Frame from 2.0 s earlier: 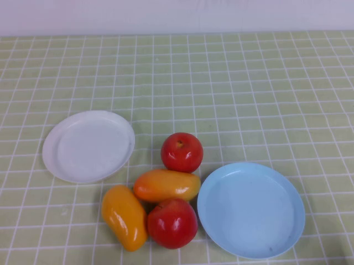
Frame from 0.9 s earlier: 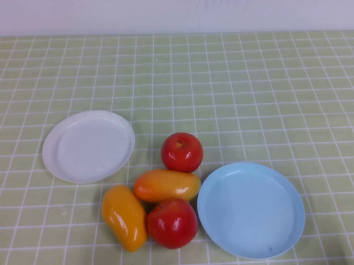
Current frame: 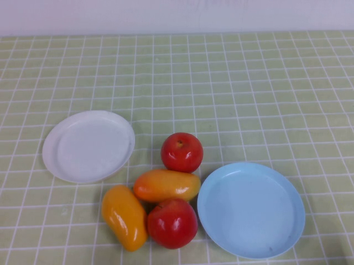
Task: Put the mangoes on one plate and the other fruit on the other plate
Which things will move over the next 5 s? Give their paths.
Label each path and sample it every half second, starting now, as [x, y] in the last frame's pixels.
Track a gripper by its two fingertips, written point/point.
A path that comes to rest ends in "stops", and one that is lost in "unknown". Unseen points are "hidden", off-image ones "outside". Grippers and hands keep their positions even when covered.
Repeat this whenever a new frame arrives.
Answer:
robot's left gripper: outside outside [17, 222]/[17, 222] [73, 195]/[73, 195] [151, 207]/[151, 207] [175, 214]/[183, 228] [170, 193]/[193, 233] [175, 202]/[196, 242] [170, 198]/[191, 236] [164, 210]/[188, 246] [166, 214]/[185, 243]

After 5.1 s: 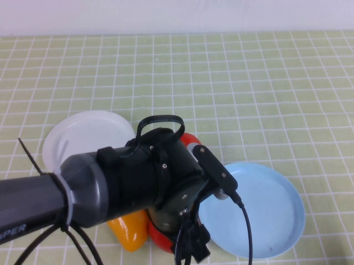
large red apple: [174, 228] [176, 218] [164, 169] [56, 136] [66, 151] [64, 150] [62, 150] stops
red apple with stem: [182, 153] [182, 153] [182, 153] [182, 153] [182, 153] [182, 153] [182, 153] [182, 153] [183, 153] [180, 149] [175, 126]
robot's left gripper: [166, 214]/[185, 243] [168, 205]/[189, 233] [150, 162]/[174, 188] [43, 130]/[72, 138] [52, 139]/[86, 147] [101, 97]/[136, 110] [174, 125]/[204, 142] [173, 129]/[201, 146] [175, 130]/[204, 145] [176, 136]/[199, 148] [171, 105]/[195, 119]

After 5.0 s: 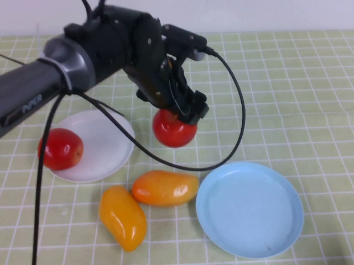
red apple with stem: [175, 126] [133, 135] [108, 142] stops
robot's left gripper: [171, 105]/[195, 119] [104, 114]/[128, 125] [95, 116]/[126, 129] [94, 100]/[102, 103] [24, 169]/[25, 169] outside outside outside outside stops

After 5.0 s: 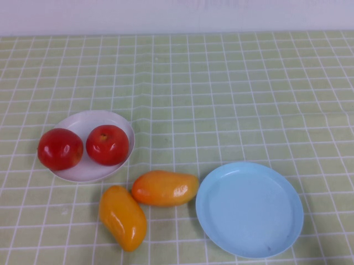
red-tipped orange mango: [165, 188] [165, 188] [165, 188] [165, 188] [165, 188] [165, 188] [172, 159] [236, 189] [244, 211] [231, 216] [233, 217]
robot's right gripper: outside outside [351, 166]/[351, 166] [244, 173]/[246, 170] [185, 202]/[185, 161] [160, 208]/[158, 171] [156, 186]/[167, 159] [225, 198]/[255, 185] [226, 211]/[261, 198] [154, 197]/[190, 175] [107, 227]/[138, 199]

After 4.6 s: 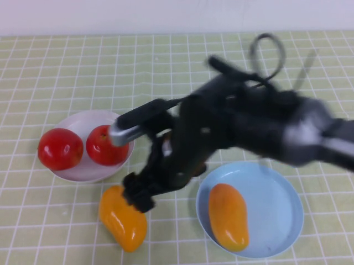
red-tipped orange mango: [228, 217] [234, 217] [241, 216] [245, 216] [243, 216] [237, 218] stops
yellow-orange mango: [123, 218] [125, 214] [127, 211] [237, 176] [286, 186] [279, 200] [276, 202] stops
robot's right gripper: [138, 202]/[174, 179] [106, 229]/[137, 201] [112, 230]/[136, 207] [215, 176]/[247, 164] [272, 191]/[306, 188] [261, 203]/[300, 197] [303, 185]/[317, 182] outside outside outside outside

